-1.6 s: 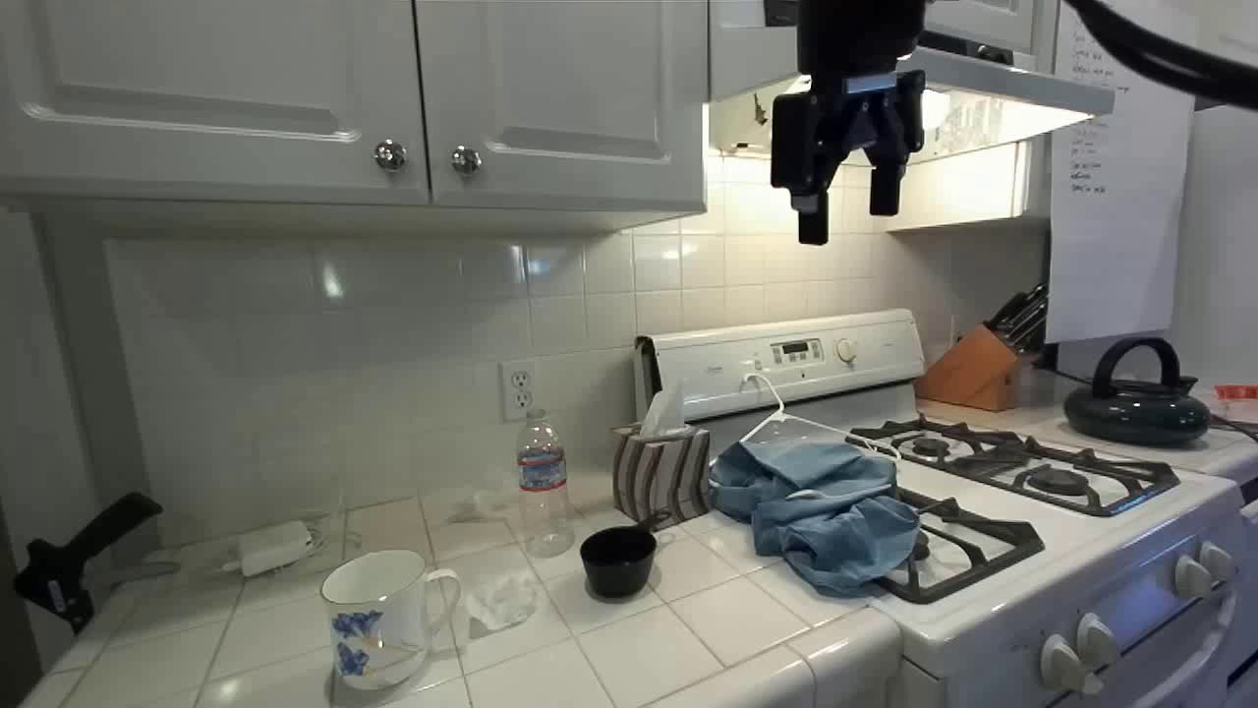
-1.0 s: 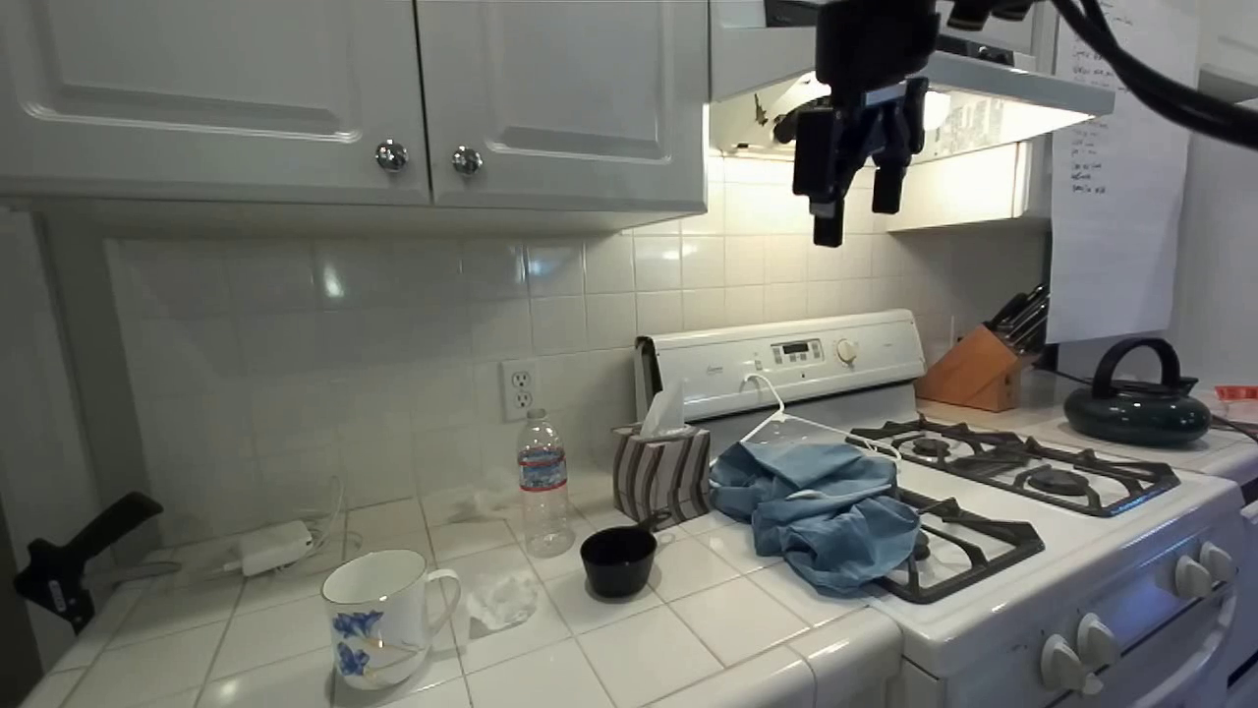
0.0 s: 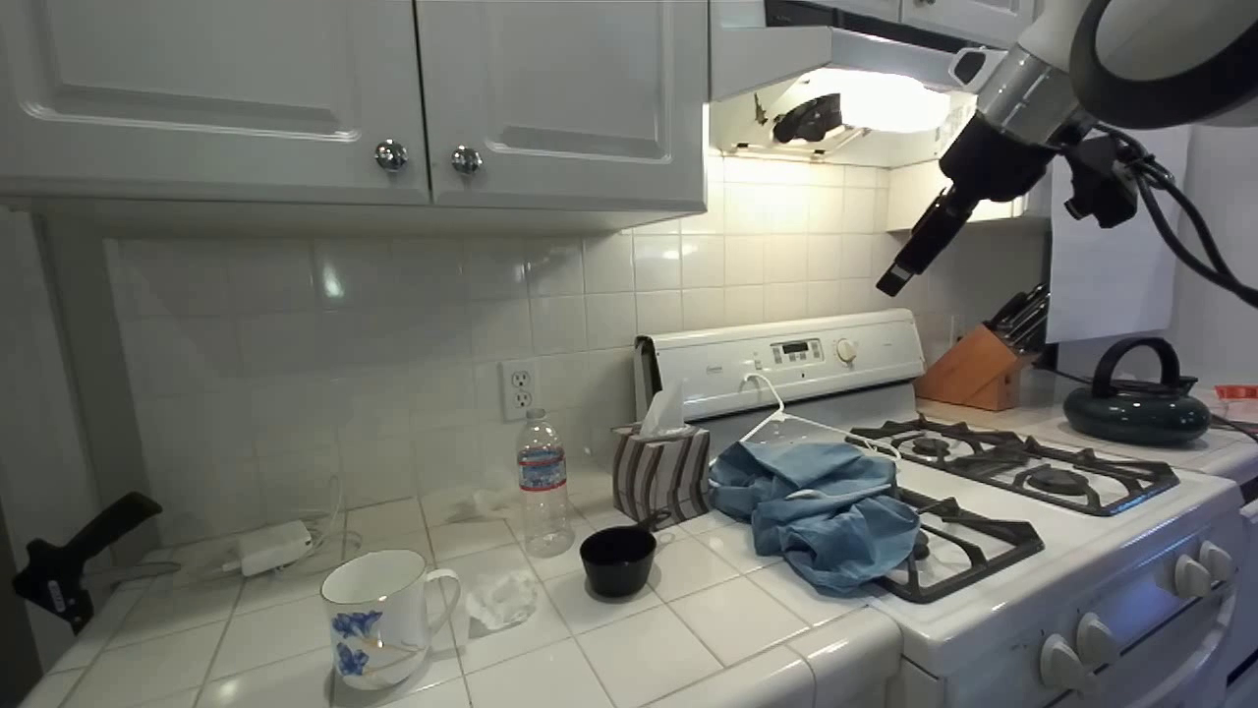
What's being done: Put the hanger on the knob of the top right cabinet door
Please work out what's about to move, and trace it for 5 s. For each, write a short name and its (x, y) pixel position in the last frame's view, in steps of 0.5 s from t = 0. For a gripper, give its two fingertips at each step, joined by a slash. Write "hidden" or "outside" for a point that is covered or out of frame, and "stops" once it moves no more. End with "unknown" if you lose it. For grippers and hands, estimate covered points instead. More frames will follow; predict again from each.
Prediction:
gripper: (906, 258)/(884, 290) (938, 269)/(911, 297) (996, 283)/(966, 298) (954, 280)/(929, 290) (958, 283)/(933, 293) (952, 310)/(926, 317) (944, 338)/(921, 341) (921, 355)/(898, 355) (901, 351)/(879, 350) (906, 355)/(886, 361) (870, 360)/(860, 372)

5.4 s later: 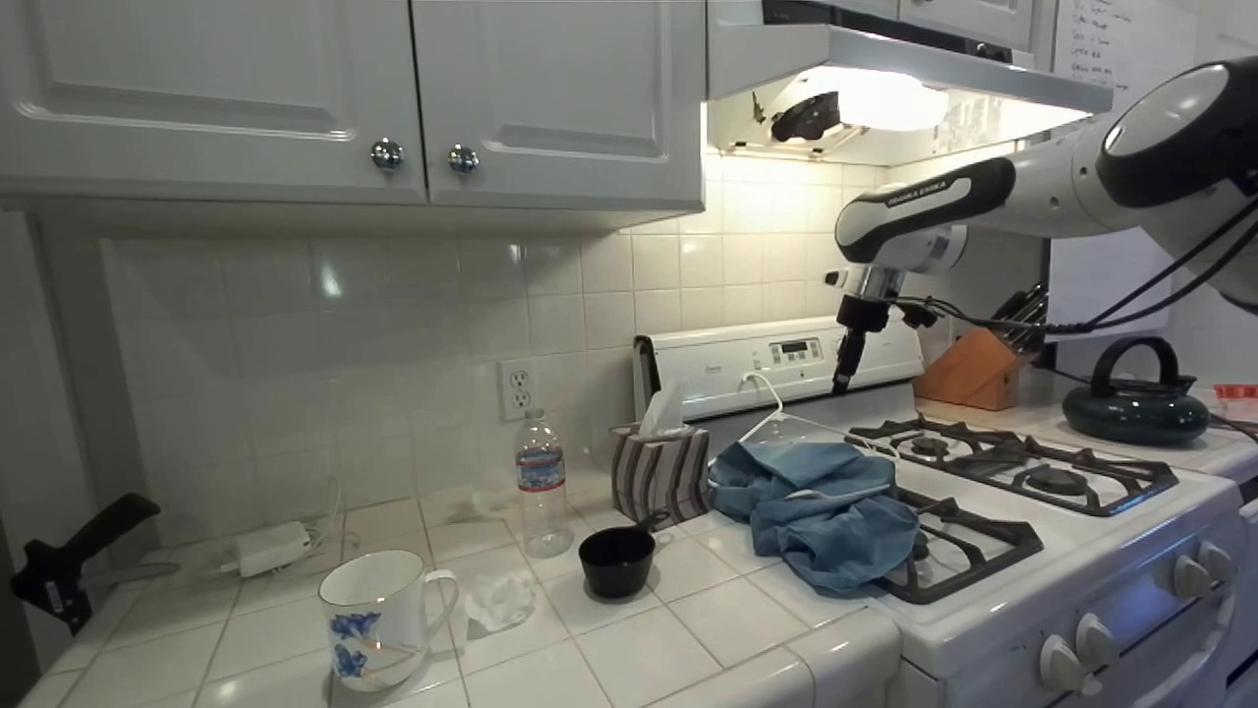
gripper: (842, 384)/(841, 395) (844, 408)/(846, 418) (843, 406)/(845, 416) (839, 410)/(837, 424) (830, 407)/(823, 424) (834, 417)/(823, 433) (839, 412)/(830, 432) (818, 407)/(817, 430) (792, 410)/(804, 434) (786, 427)/(794, 440) (789, 436)/(790, 438)

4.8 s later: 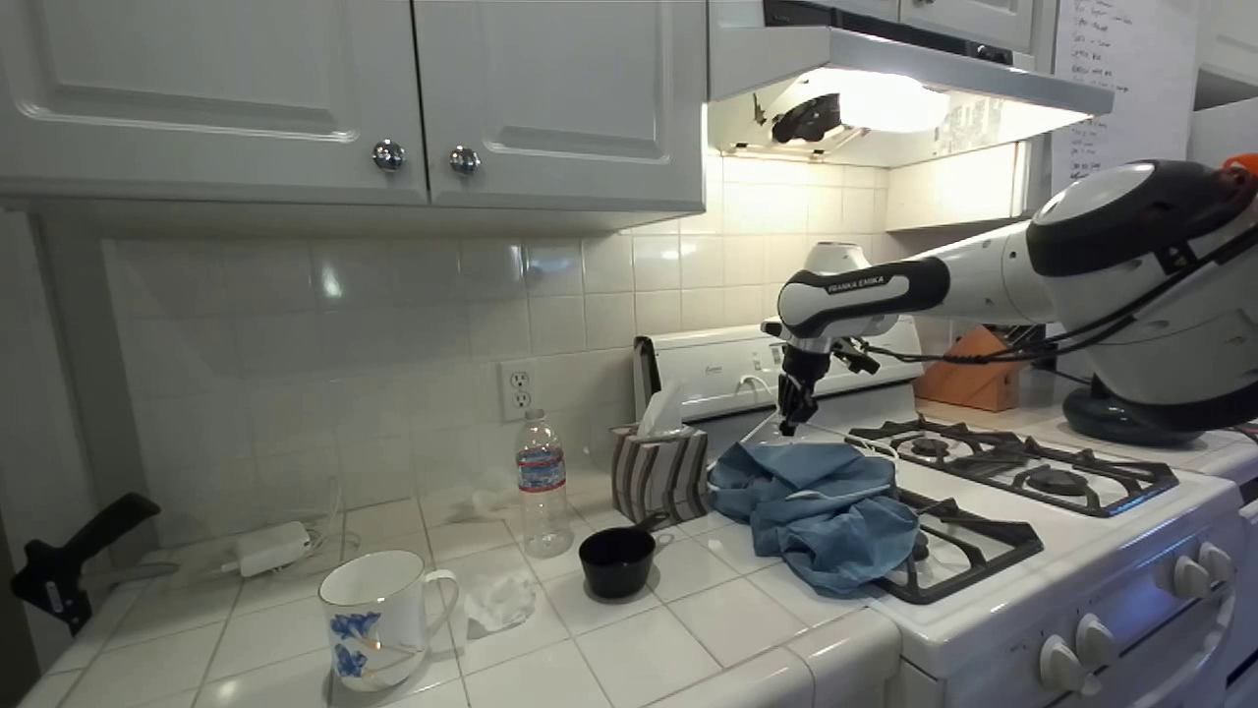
white plastic hanger: (794, 444) (796, 446) (806, 428) (808, 406) (790, 429) (793, 460) (805, 490) (842, 525) (898, 560) (965, 592) (1011, 562)
gripper: (787, 432)/(790, 436) (793, 441)/(794, 443) (809, 427)/(809, 429) (818, 401)/(816, 402) (801, 417)/(798, 418) (789, 450)/(785, 451) (816, 480)/(812, 480) (856, 503)/(851, 504) (926, 543)/(920, 544) (1042, 587)/(1036, 592) (1055, 492)/(1053, 499)

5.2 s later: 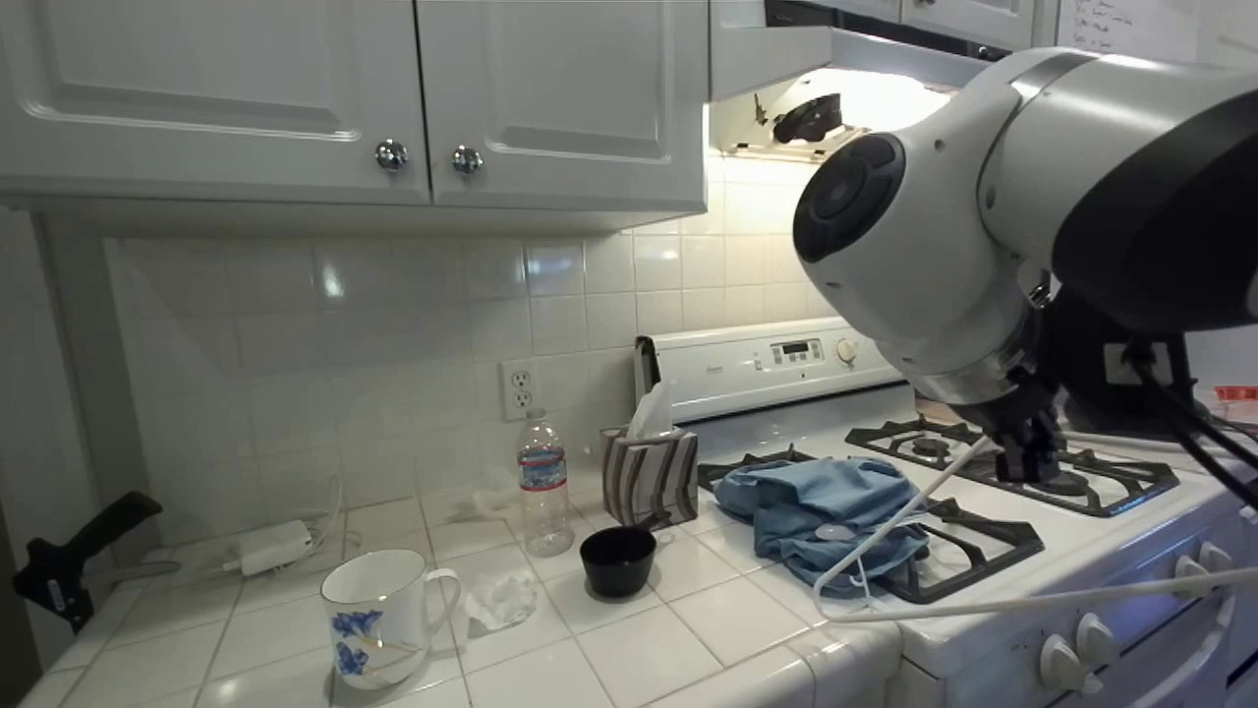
white plastic hanger: (1022, 527) (1033, 416) (1040, 371) (1028, 358) (1007, 347) (926, 284) (833, 236) (745, 204) (674, 186) (602, 168) (594, 175)
gripper: (1043, 444)/(1043, 451) (1027, 354)/(1029, 359) (1017, 316)/(1020, 321) (1012, 302)/(1015, 307) (1001, 306)/(1003, 310) (926, 250)/(928, 255) (803, 176)/(805, 181) (721, 147)/(722, 153) (667, 123)/(667, 130) (616, 108)/(616, 115) (610, 114)/(610, 122)

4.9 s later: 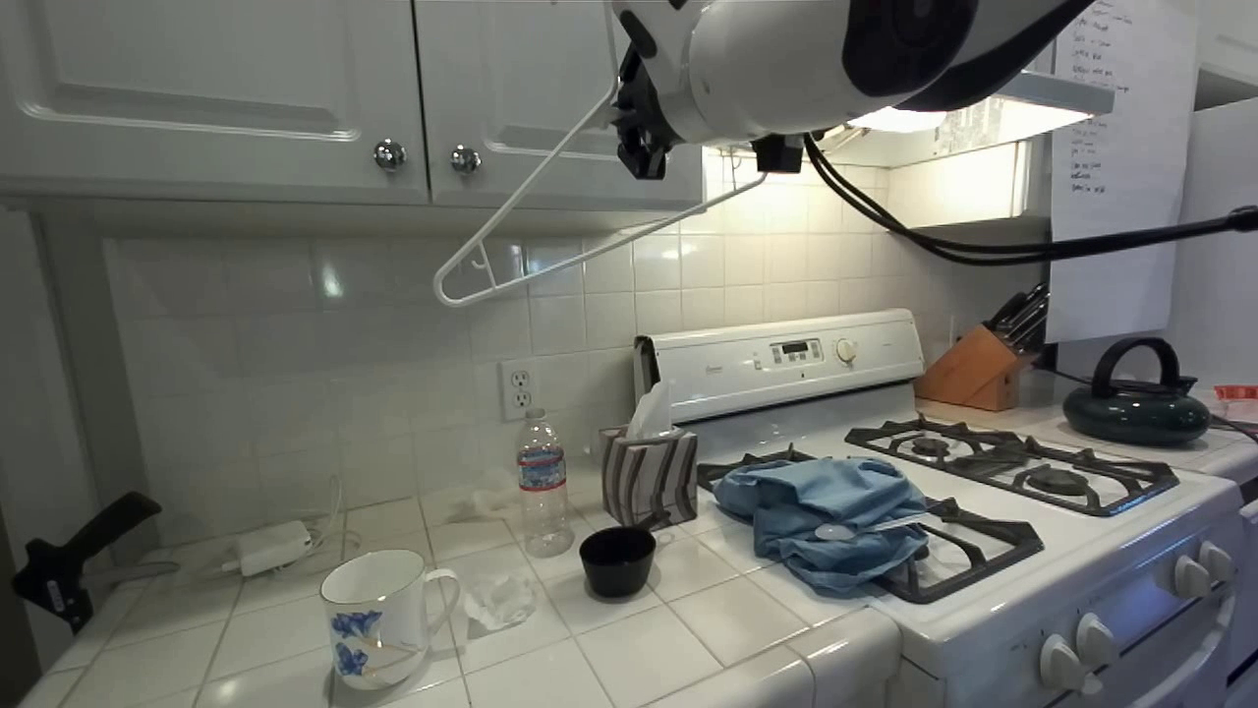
white plastic hanger: (594, 175) (594, 177) (596, 177) (588, 192) (582, 205) (577, 215) (556, 244) (540, 259) (523, 275) (512, 284) (486, 278)
gripper: (610, 114)/(610, 122) (610, 115)/(610, 122) (613, 117)/(613, 124) (617, 122)/(616, 129) (617, 173)/(615, 180) (608, 184)/(607, 189) (584, 223)/(583, 228) (568, 254)/(567, 259) (538, 243)/(537, 248) (536, 246)/(536, 251) (504, 235)/(504, 240)

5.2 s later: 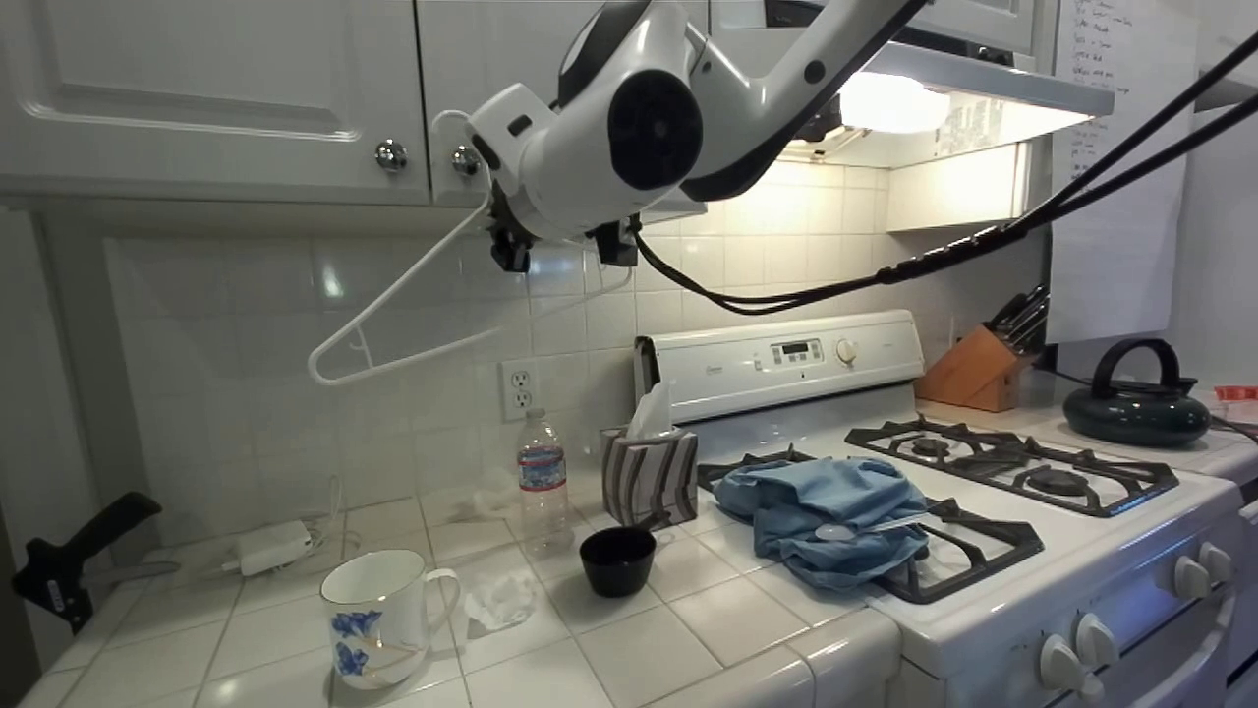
gripper: (489, 224)/(489, 230) (477, 213)/(477, 219) (471, 213)/(471, 219) (496, 247)/(495, 253) (490, 243)/(489, 248) (508, 237)/(507, 243) (512, 237)/(511, 243) (501, 242)/(499, 248) (499, 236)/(498, 241) (497, 231)/(495, 236) (487, 235)/(485, 240)

